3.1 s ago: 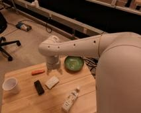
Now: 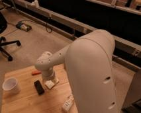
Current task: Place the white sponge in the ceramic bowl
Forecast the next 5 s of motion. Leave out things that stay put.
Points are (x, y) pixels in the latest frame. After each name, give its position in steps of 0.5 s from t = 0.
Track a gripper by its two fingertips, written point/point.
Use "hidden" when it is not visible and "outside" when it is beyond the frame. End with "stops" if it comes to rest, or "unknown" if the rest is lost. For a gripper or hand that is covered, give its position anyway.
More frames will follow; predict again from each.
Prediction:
robot gripper: (44, 85)/(56, 83) (46, 88)/(57, 84) (46, 89)/(58, 85) (47, 89)/(58, 85) (48, 88)/(59, 85) (49, 87)/(61, 85) (50, 87)/(62, 85) (51, 86)/(63, 85) (52, 85)/(64, 85) (52, 85)/(64, 84) (51, 84)/(64, 83)

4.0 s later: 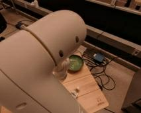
robot gripper: (52, 85)/(64, 85) (52, 85)/(64, 84) (51, 84)/(64, 83) (50, 83)/(63, 83) (49, 83)/(61, 83) (48, 82)/(60, 83) (47, 82)/(59, 83) (49, 81)/(60, 82) (50, 80)/(61, 81) (51, 80)/(62, 81) (53, 79)/(62, 80)

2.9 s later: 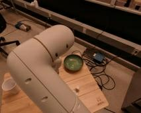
robot gripper: (47, 82)/(59, 83) (48, 81)/(60, 82) (50, 81)/(60, 82) (51, 80)/(61, 81) (53, 79)/(62, 80) (54, 78)/(63, 79) (55, 78)/(64, 78) (57, 77)/(65, 78) (58, 76)/(66, 77) (59, 76)/(67, 76) (61, 73)/(69, 74)

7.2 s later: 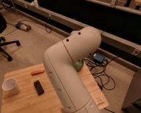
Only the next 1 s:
robot gripper: (71, 62)/(79, 62) (74, 60)/(82, 60) (75, 59)/(83, 59)

